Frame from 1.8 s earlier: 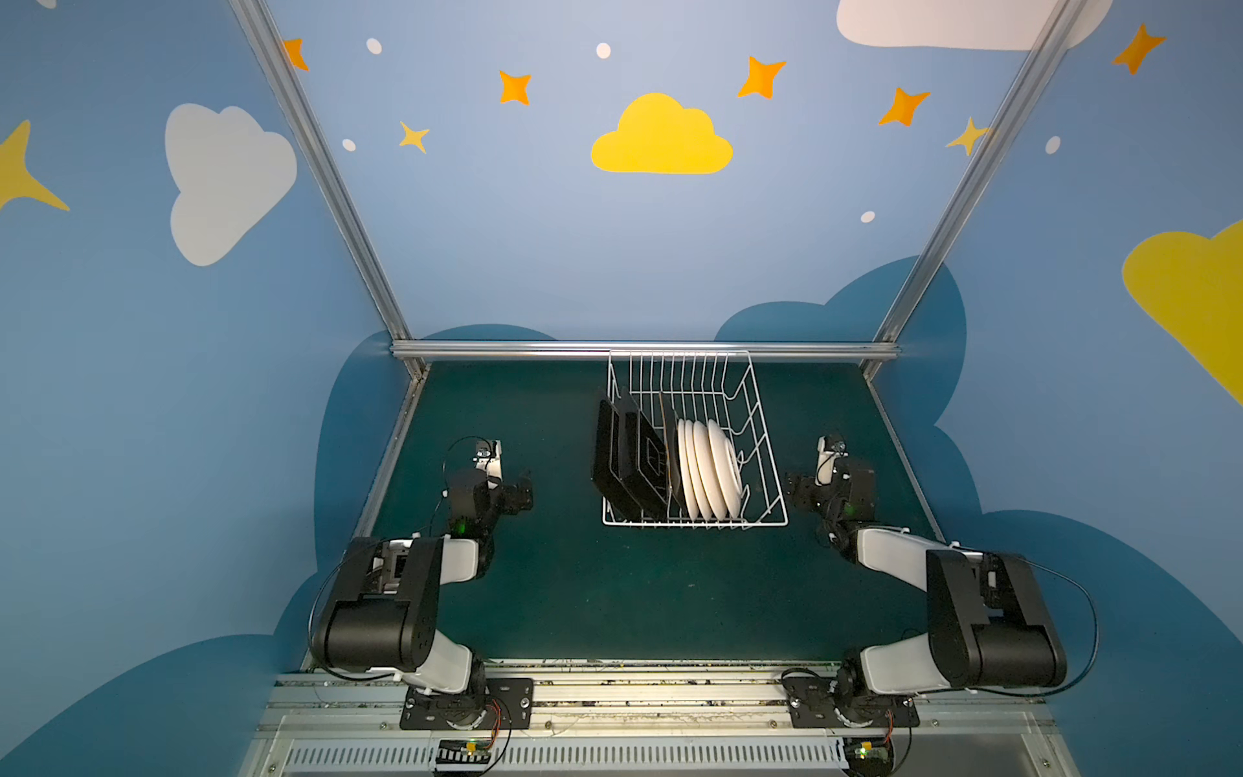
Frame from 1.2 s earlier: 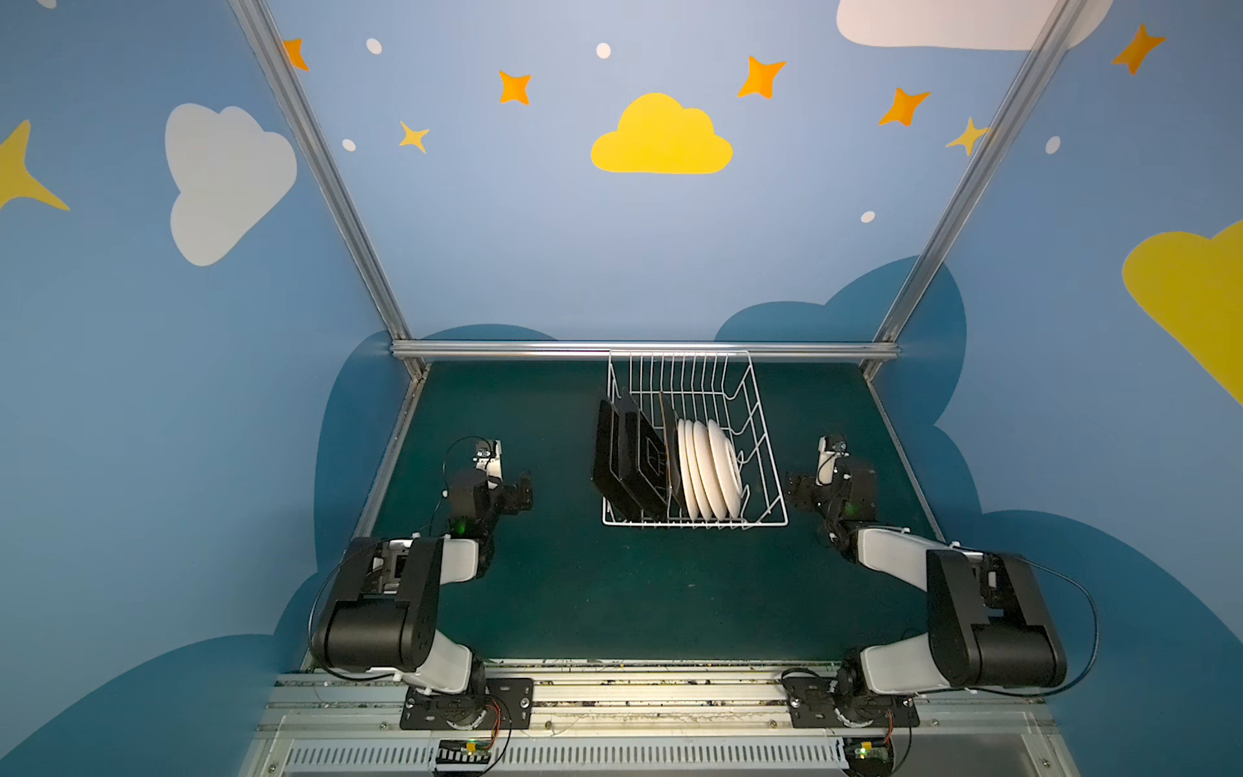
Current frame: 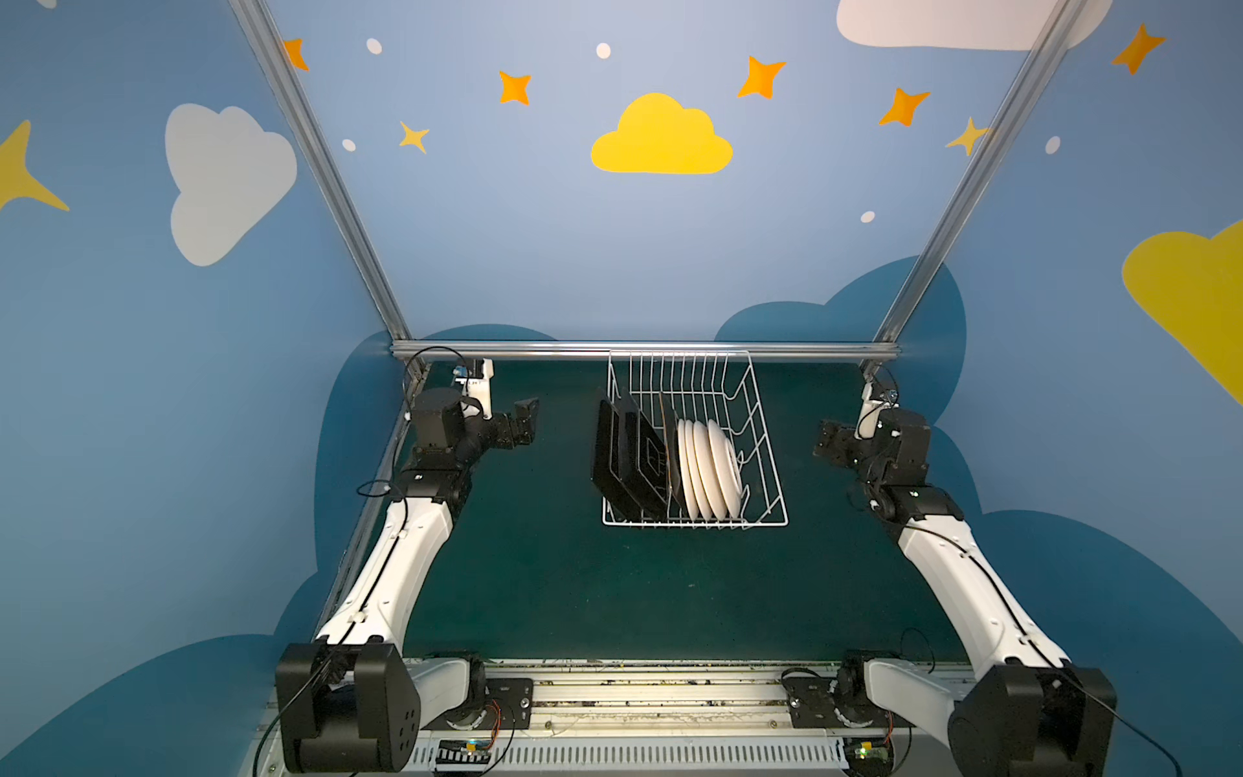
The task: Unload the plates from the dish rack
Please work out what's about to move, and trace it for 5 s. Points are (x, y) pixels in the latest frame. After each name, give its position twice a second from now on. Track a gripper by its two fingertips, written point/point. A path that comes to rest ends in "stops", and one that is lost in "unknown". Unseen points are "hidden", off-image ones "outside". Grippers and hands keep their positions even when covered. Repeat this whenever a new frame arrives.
robot's left gripper: (494, 399)/(540, 404) (536, 405)/(576, 413) (573, 443)/(608, 448) (586, 436)/(611, 435) (596, 443)/(612, 441) (604, 445)/(617, 443) stops
robot's right gripper: (823, 423)/(872, 431) (804, 410)/(849, 412) (785, 411)/(823, 409) (775, 415)/(812, 413) (771, 415)/(807, 414) (768, 418)/(805, 417) (769, 417)/(806, 417) (770, 418)/(807, 419) (768, 419)/(804, 419) (761, 425)/(796, 423) (760, 428)/(795, 425)

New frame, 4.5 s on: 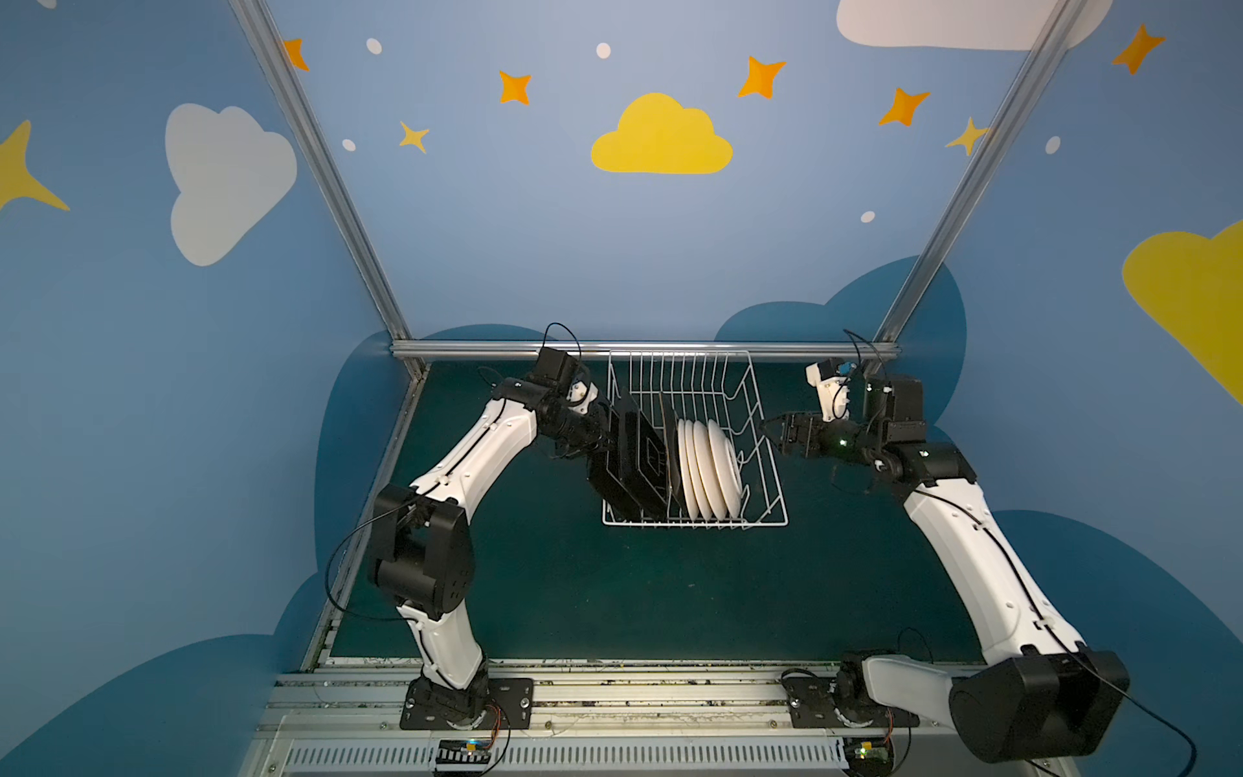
square floral plate with black underside: (616, 460) (614, 460) (612, 456) (603, 444) (587, 419) (575, 388) (586, 359) (606, 355) (625, 355) (641, 360) (638, 363)
robot's left gripper: (613, 448)/(617, 447) (613, 447)/(617, 446) (610, 445)/(615, 444) (603, 433)/(607, 431) (585, 413)/(589, 411) (572, 382)/(577, 381) (588, 364)/(593, 366) (604, 360)/(607, 365) (614, 377)/(616, 382) (627, 376)/(629, 381) (626, 384)/(627, 389)
robot's right gripper: (761, 425)/(796, 423) (760, 428)/(795, 425) (759, 427)/(795, 424) (761, 424)/(796, 421) (759, 422)/(794, 419) (757, 418)/(791, 416) (758, 394)/(789, 405) (745, 366)/(768, 386) (717, 334)/(734, 357) (676, 336)/(689, 360) (661, 357)/(668, 371)

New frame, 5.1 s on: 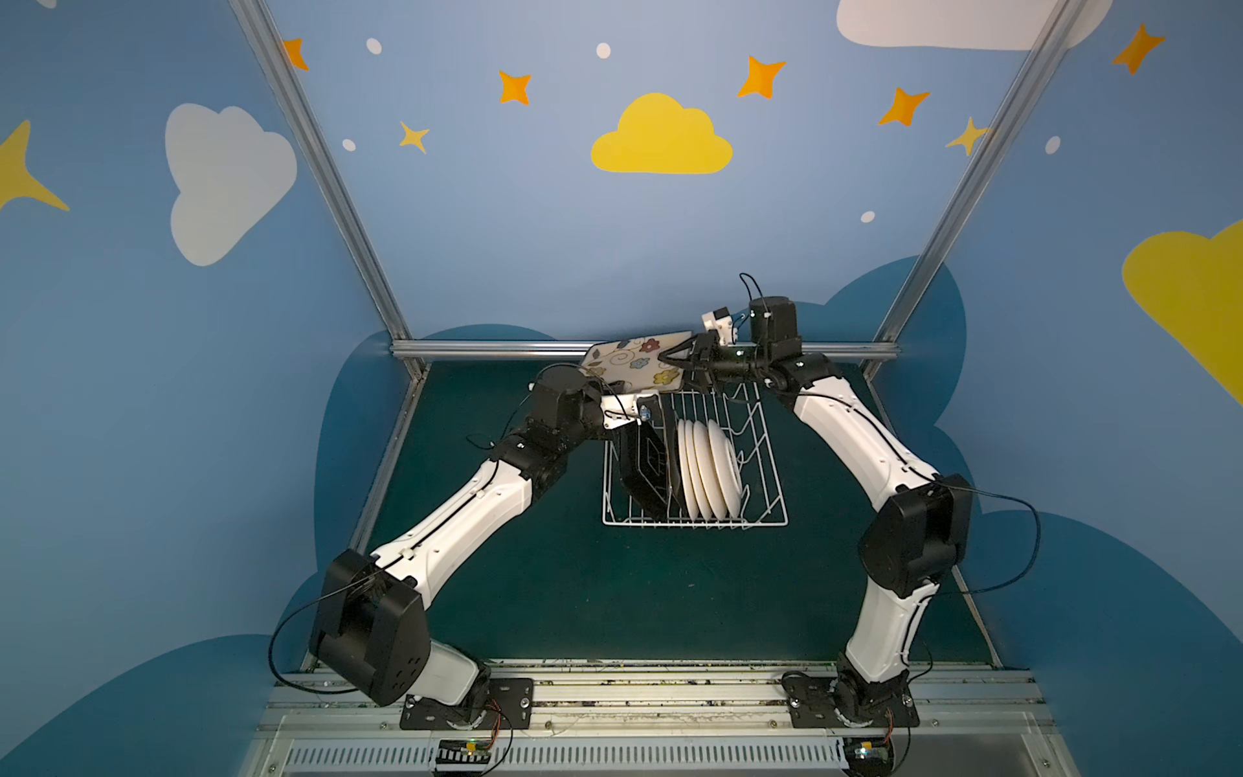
square floral plate with black underside: (637, 363) (634, 363) (637, 358) (668, 342) (687, 331) (696, 347) (685, 353) (672, 355) stops
robot's left gripper: (627, 383)/(628, 388) (627, 381)/(628, 386) (622, 357)/(632, 391) (618, 343)/(636, 392) (563, 328)/(602, 374) (551, 308)/(591, 329) (609, 347)/(629, 350) (639, 358)/(653, 359) stops
robot's right gripper: (659, 357)/(666, 370) (659, 363)/(663, 371) (664, 366)/(666, 370) (694, 350)/(694, 354) (721, 336)/(722, 340) (730, 350)/(730, 352) (722, 355)/(722, 357) (704, 357)/(704, 359) stops

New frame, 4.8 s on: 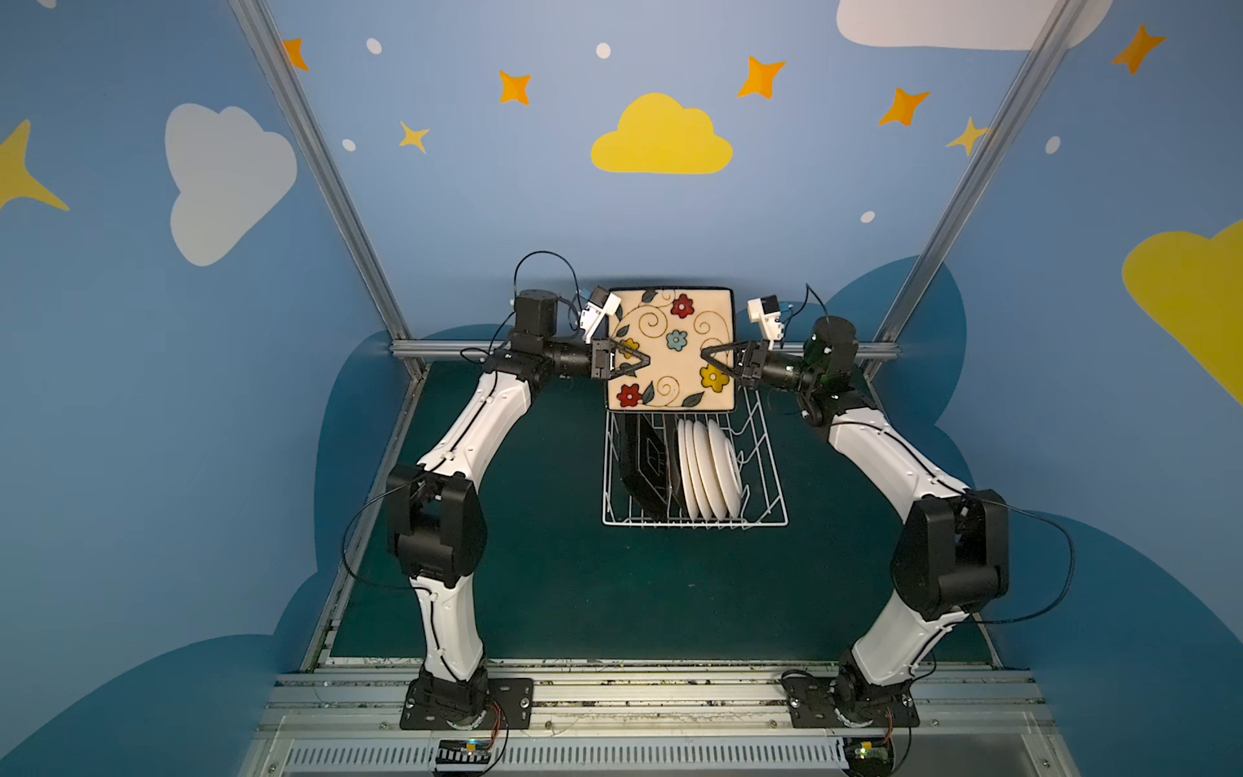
square floral plate with black underside: (670, 350) (666, 349) (655, 346) (620, 335) (581, 352) (542, 374) (529, 402) (534, 420) (532, 424) (532, 430) (539, 436)
robot's left gripper: (647, 361)/(649, 361) (643, 361)/(646, 360) (635, 358)/(637, 357) (601, 350)/(605, 348) (545, 342)/(551, 342) (510, 382)/(518, 382) (509, 409)/(517, 409) (517, 420)/(523, 419) (513, 429)/(519, 427) (513, 431)/(519, 429) (507, 438)/(518, 435)
robot's right gripper: (701, 353)/(702, 354) (697, 351)/(698, 355) (700, 345)/(704, 352) (713, 355)/(726, 356) (713, 388)/(734, 382) (692, 410)/(719, 395) (692, 411)/(720, 396) (685, 414)/(713, 399) stops

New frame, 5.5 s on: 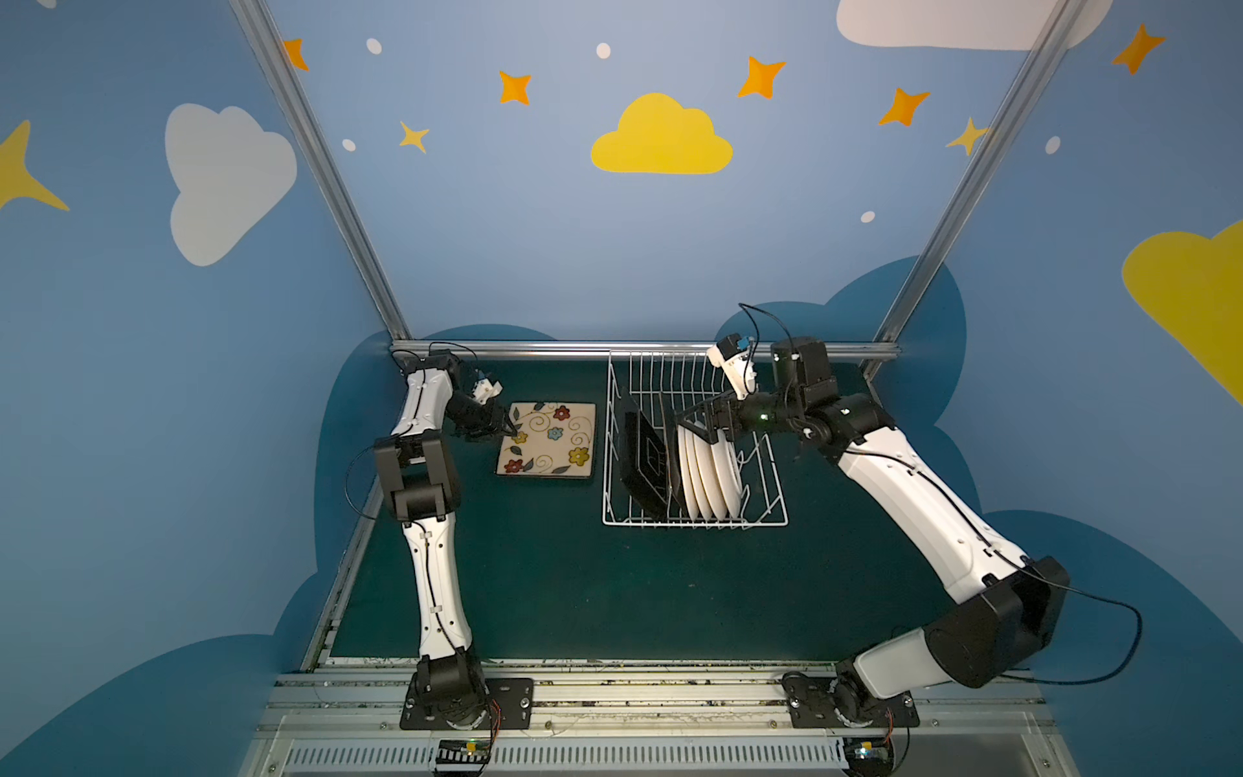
robot's left gripper: (500, 437)/(517, 433) (488, 416)/(516, 407) (517, 360)/(552, 354) (579, 375)/(617, 375) (600, 442)/(639, 438) (616, 448)/(645, 444) (625, 455)/(649, 452) (635, 456)/(650, 453) stops
robot's right gripper: (678, 418)/(705, 405) (681, 417)/(709, 403) (685, 411)/(715, 397) (710, 407)/(742, 395) (716, 423)/(748, 417) stops

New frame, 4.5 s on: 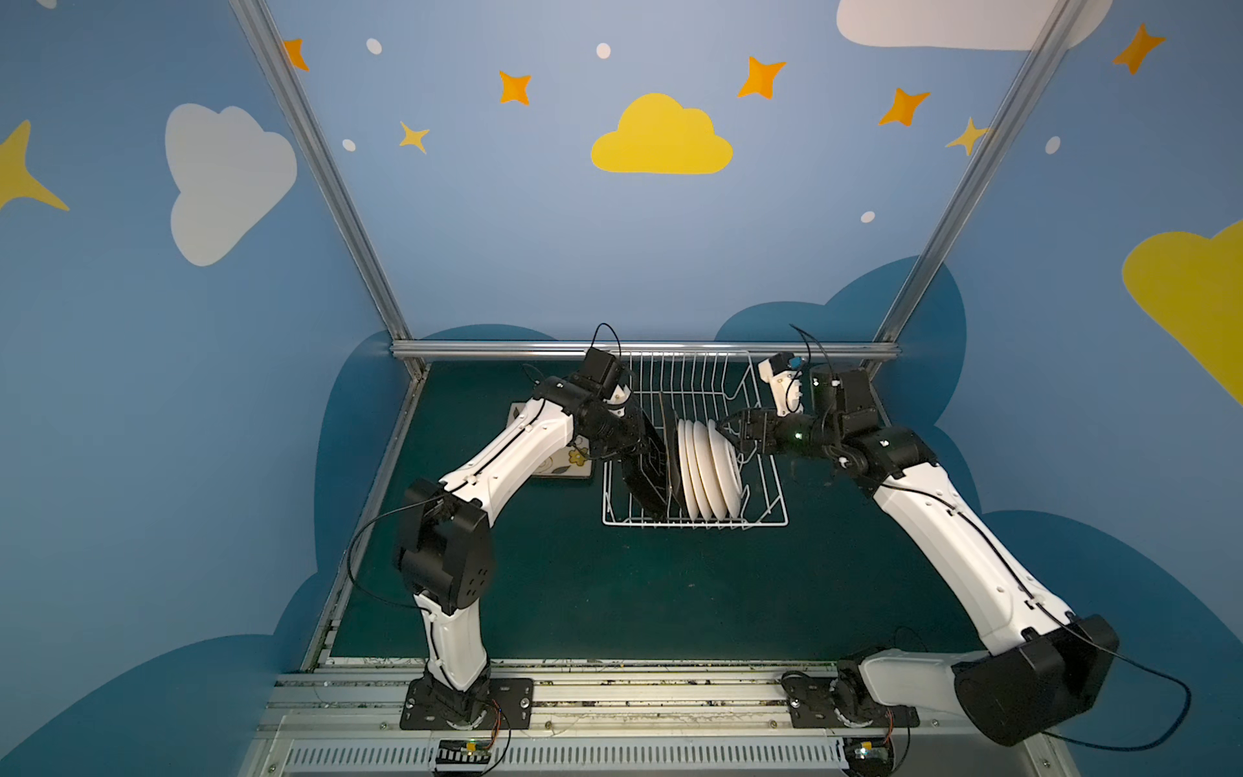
square floral plate with black underside: (645, 460) (645, 460) (640, 450) (634, 439) (621, 423) (596, 396) (605, 390) (614, 383) (623, 377) (634, 377) (645, 377)
robot's left gripper: (644, 453)/(650, 451) (643, 451)/(649, 449) (638, 444)/(643, 443) (631, 434)/(636, 432) (622, 421)/(627, 419) (598, 398)/(603, 397) (598, 378)/(603, 379) (601, 384)/(606, 387) (613, 390)/(617, 396) (620, 396)/(622, 402) (628, 395)/(629, 401)
robot's right gripper: (718, 424)/(752, 423) (720, 427)/(753, 425) (720, 425)/(753, 423) (718, 421)/(752, 419) (718, 417)/(751, 416) (717, 415)/(749, 414) (713, 408)/(745, 408) (716, 375)/(743, 385) (709, 353)/(729, 374) (692, 349)/(707, 378) (668, 368)/(681, 393)

